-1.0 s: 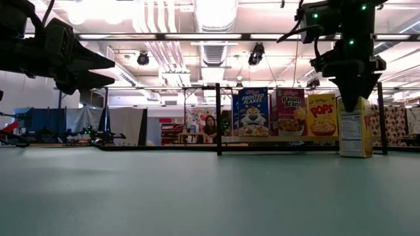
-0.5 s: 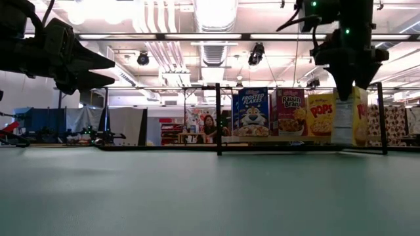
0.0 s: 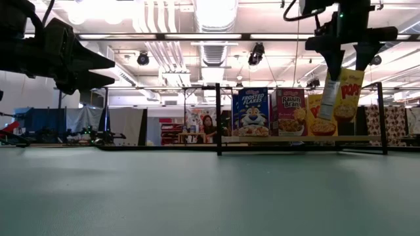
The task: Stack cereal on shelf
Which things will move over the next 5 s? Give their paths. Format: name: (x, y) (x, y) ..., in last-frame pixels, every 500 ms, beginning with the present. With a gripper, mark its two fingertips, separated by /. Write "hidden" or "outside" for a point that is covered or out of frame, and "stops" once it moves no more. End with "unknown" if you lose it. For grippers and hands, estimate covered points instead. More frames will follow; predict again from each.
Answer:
yellow Pops cereal box: (341, 95) (342, 103) (336, 111) stops
robot's right gripper: (334, 82)/(356, 78) (334, 91)/(356, 84) (329, 101)/(352, 94) (325, 101)/(348, 95) (324, 102)/(348, 95) (322, 103)/(350, 95) (318, 94)/(347, 89) (335, 90)/(368, 86) (321, 88)/(365, 88) (300, 105)/(346, 112) (227, 28)/(241, 65)

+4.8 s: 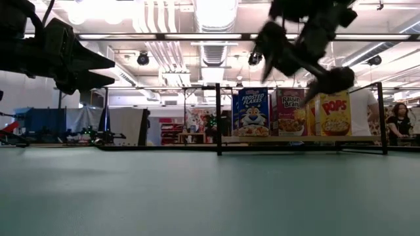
robot's right gripper: (264, 88)/(299, 111) outside outside outside/(266, 18) outside/(296, 26) outside/(313, 28) outside/(324, 9) (350, 6)/(320, 28) (347, 25)/(317, 49) stops

